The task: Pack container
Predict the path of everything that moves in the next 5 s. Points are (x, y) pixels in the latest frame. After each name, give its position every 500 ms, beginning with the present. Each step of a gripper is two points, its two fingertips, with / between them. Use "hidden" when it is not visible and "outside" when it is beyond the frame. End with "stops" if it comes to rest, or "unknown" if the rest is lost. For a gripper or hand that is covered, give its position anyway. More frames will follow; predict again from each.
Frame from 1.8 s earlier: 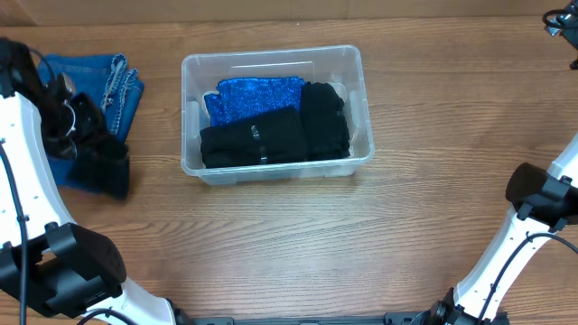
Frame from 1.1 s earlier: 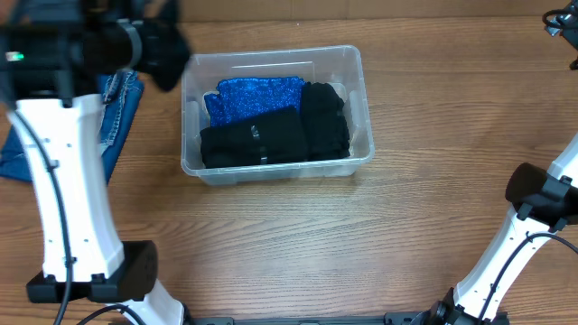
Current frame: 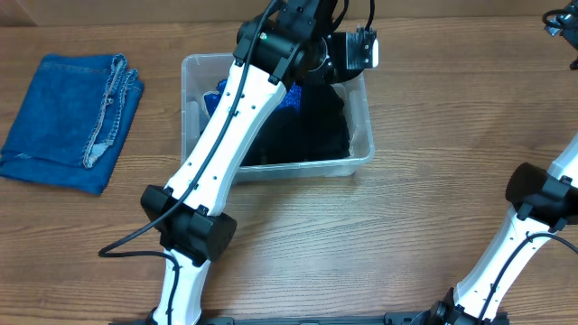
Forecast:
black rolled garment: (327, 79) (331, 113) (329, 114) stops
robot's left gripper: (333, 52)/(333, 52) (327, 44)/(329, 73) (336, 64)/(336, 65) (334, 89)/(334, 89) (333, 96)/(333, 96) (281, 57)/(321, 86) (58, 40)/(128, 36) (46, 115)/(102, 98) (87, 138)/(133, 132) (86, 107)/(131, 112) (93, 117)/(136, 123)

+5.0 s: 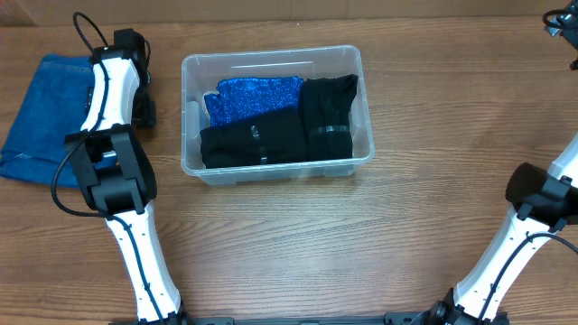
folded blue jeans: (73, 122) (73, 122) (71, 123) (82, 101) (95, 65) (161, 34) (251, 30) (280, 38) (274, 48) (277, 61) (280, 76)
robot's left gripper: (93, 117)/(136, 123) (92, 119)/(123, 121) (102, 122)/(110, 123) (107, 101)/(115, 101) (87, 35)/(97, 35) outside (246, 6)/(252, 14) (241, 12)/(247, 20) (238, 29)/(244, 36) (253, 32)/(257, 40) (256, 51)/(260, 59)

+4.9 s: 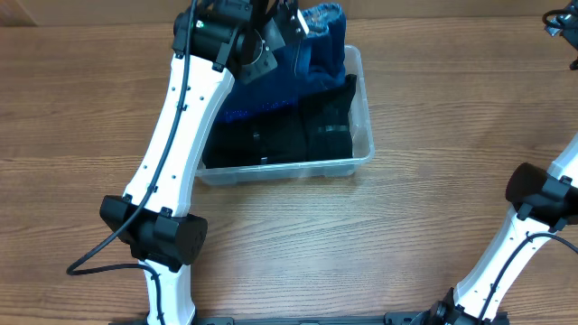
folded blue jeans: (280, 72) (281, 92) (282, 109) (283, 115) stops
robot's left gripper: (254, 43)/(258, 50) (272, 79)/(277, 87) (283, 120)/(290, 130) (295, 128)/(301, 134) (290, 147)/(296, 151) (286, 122)/(294, 128) (257, 69)/(308, 96) (251, 69)/(303, 91) (212, 58)/(273, 86) (130, 86)/(201, 111) (152, 180)/(203, 184)

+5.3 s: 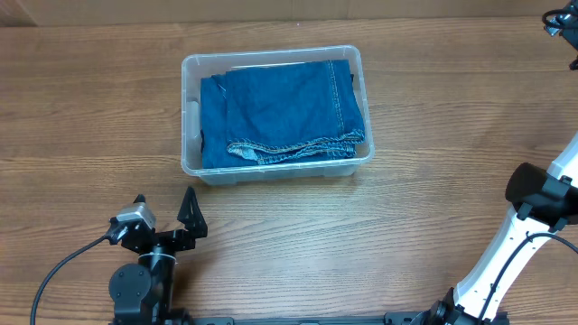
robot's right gripper: (554, 30)/outside (554, 30)/outside (554, 30)/outside (478, 7)/(528, 33) (492, 95)/(555, 115) (426, 171)/(479, 155) (415, 180)/(457, 172) (408, 183)/(448, 177) (405, 185)/(445, 182) stops

